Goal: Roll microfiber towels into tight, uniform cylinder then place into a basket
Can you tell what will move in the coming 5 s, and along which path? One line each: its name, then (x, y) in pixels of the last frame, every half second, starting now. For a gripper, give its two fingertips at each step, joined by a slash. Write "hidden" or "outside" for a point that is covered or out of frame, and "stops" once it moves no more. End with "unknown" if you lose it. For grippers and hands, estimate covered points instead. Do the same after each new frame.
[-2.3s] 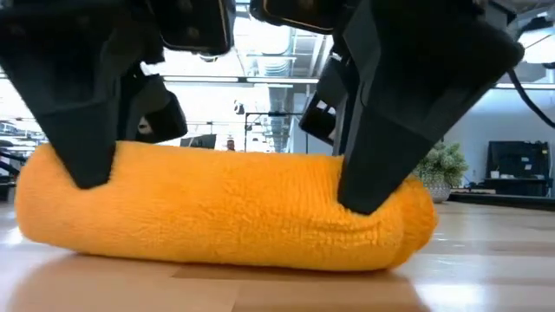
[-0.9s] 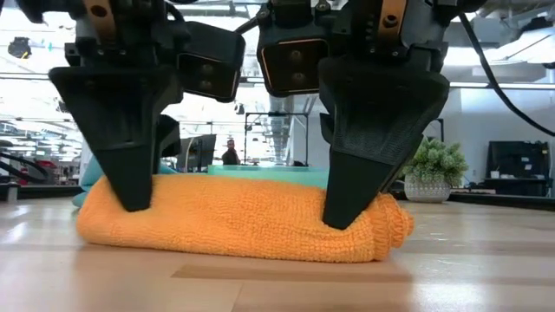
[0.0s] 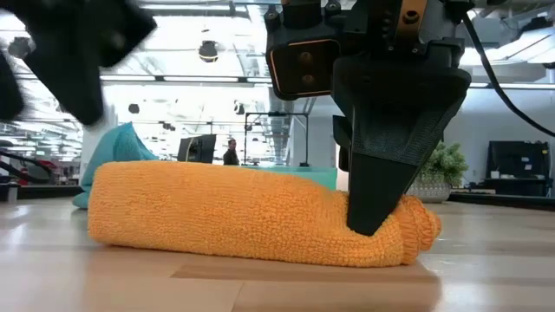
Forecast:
orange microfiber towel: (260, 215) (267, 218) (275, 222) (280, 212) (282, 204) (283, 203) (279, 202) (262, 204) (256, 210) (247, 218) (242, 216)
robot's left gripper: (114, 123)/(58, 121) (183, 183)/(137, 200) (193, 212)/(164, 223) (174, 237)/(148, 245) (174, 239)/(152, 244) (173, 240)/(151, 244) (171, 241)/(154, 243) (155, 249)/(142, 246) (155, 250)/(143, 245) (151, 251)/(137, 247) (159, 245)/(127, 252)
robot's right gripper: (388, 255)/(386, 257) (385, 254)/(383, 256) (379, 251)/(377, 254) (382, 220)/(376, 227) (402, 130)/(394, 138) (448, 165)/(428, 173) (476, 127)/(431, 137) (447, 217)/(384, 187) (382, 195)/(338, 167) (367, 266)/(338, 235) (329, 247)/(327, 243)

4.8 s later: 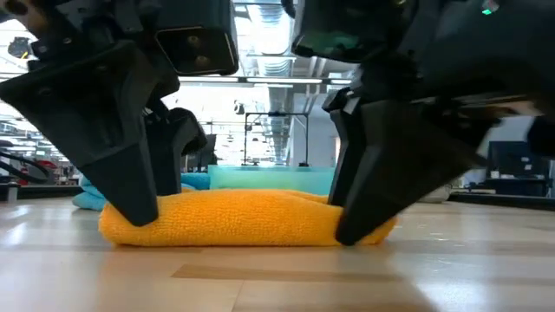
orange microfiber towel: (246, 218) (234, 213) (225, 209) (228, 210) (236, 211) (243, 211) (236, 202) (202, 208) (185, 243) (180, 226) (176, 209)
robot's left gripper: (155, 249)/(128, 251) (159, 208)/(126, 219) (157, 152)/(111, 171) (187, 188)/(163, 215) (186, 130)/(162, 157) (196, 226)/(179, 256) (152, 240)/(148, 243) (45, 220)/(37, 218) (65, 267)/(59, 266) (24, 186)/(18, 181) (52, 230)/(51, 227)
robot's right gripper: (346, 258)/(334, 242) (332, 250)/(330, 248) (326, 250)/(325, 248) (327, 253)/(326, 252) (329, 254)/(328, 253) (334, 257)/(333, 256) (362, 246)/(360, 247) (379, 237)/(375, 241) outside (343, 149)/(341, 157) (318, 200)/(318, 204)

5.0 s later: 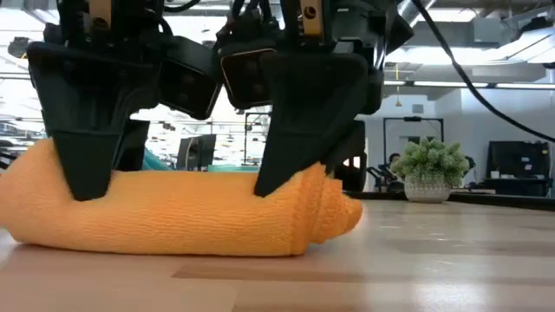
orange microfiber towel: (176, 209) (180, 213) (139, 203) (139, 203) (139, 203) (138, 202) (135, 210) (130, 208) (130, 211) (129, 213) (139, 211)
robot's left gripper: (52, 230)/(51, 227) (77, 237)/(77, 235) (48, 245)/(47, 244) (47, 245)/(46, 244) (48, 245)/(46, 244) (48, 245)/(46, 244) (48, 245)/(47, 244) (49, 245)/(47, 244) (56, 246)/(54, 244) (55, 248)/(33, 238) (63, 183)/(37, 175)
robot's right gripper: (318, 200)/(318, 204) (312, 200)/(319, 219) (403, 122)/(384, 176) (315, 24)/(299, 70) (274, 140)/(287, 159) (240, 138)/(259, 169) (221, 192)/(244, 210) (221, 250)/(250, 262) (238, 261)/(242, 263) (239, 261)/(242, 263) (243, 254)/(246, 256)

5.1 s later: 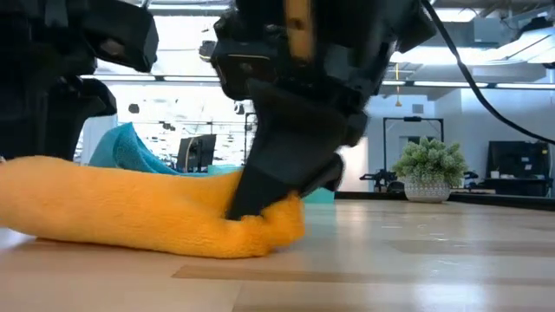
orange microfiber towel: (141, 211) (152, 211) (162, 202) (163, 203) (164, 204) (165, 204) (166, 205) (166, 205) stops
robot's left gripper: (61, 179)/(35, 174) (77, 147)/(63, 145) (115, 87)/(107, 79) (97, 98)/(80, 85) (77, 107)/(43, 83) (73, 177)/(51, 169) (100, 110)/(84, 82) (104, 136)/(99, 97) (87, 164)/(87, 120) (92, 227)/(93, 187) (106, 225)/(106, 213)
robot's right gripper: (250, 240)/(253, 243) (258, 227)/(259, 230) (256, 206)/(258, 209) (257, 205)/(259, 208) (259, 205)/(260, 208) (261, 206)/(263, 209) (264, 207)/(265, 210) stops

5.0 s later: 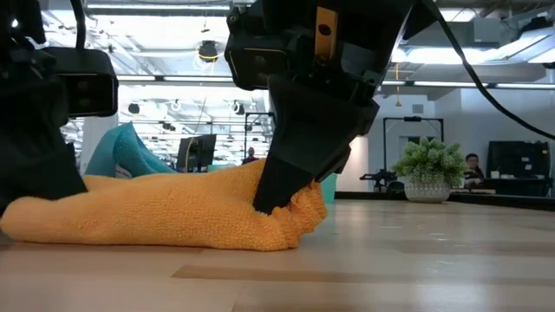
orange microfiber towel: (168, 209) (186, 188) (228, 137) (246, 129) (254, 126) (255, 124) (258, 141) (257, 161) (256, 168) stops
robot's left gripper: (106, 225)/(106, 213) (136, 183)/(136, 182) (182, 130)/(182, 130) (212, 127)/(212, 127) (225, 135)/(225, 135) (224, 131)/(224, 131) (235, 139)/(235, 139) (229, 157)/(229, 157) (229, 174)/(229, 174) (228, 174)/(233, 173) (235, 162)/(242, 161)
robot's right gripper: (265, 209)/(267, 212) (268, 194)/(268, 196) (285, 150)/(284, 152) (275, 118)/(275, 119) (277, 132)/(278, 133) (274, 126)/(275, 126) (269, 137)/(270, 136) (274, 165)/(274, 165) (273, 167)/(273, 167) (274, 169)/(275, 167) (276, 171)/(278, 168)

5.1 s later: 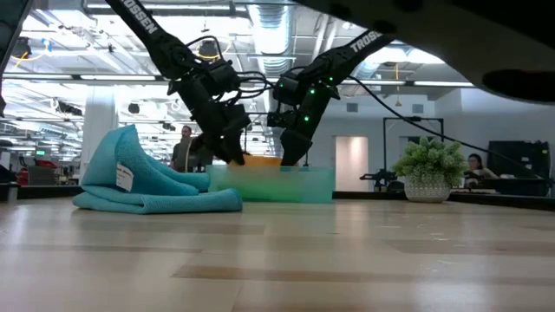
robot's left gripper: (233, 165)/(239, 164) (228, 169)/(234, 168) (218, 169)/(225, 170) (222, 164)/(229, 164) (216, 149)/(222, 149) (200, 133)/(206, 133) (203, 129)/(209, 128) stops
robot's right gripper: (277, 171)/(278, 169) (276, 172)/(277, 168) (276, 169)/(278, 166) (278, 155)/(279, 153) (285, 152)/(286, 152) (264, 130)/(267, 134) (244, 143)/(248, 144) (246, 152)/(246, 152) (250, 154)/(250, 154) (259, 160)/(259, 160) (262, 164)/(262, 164)

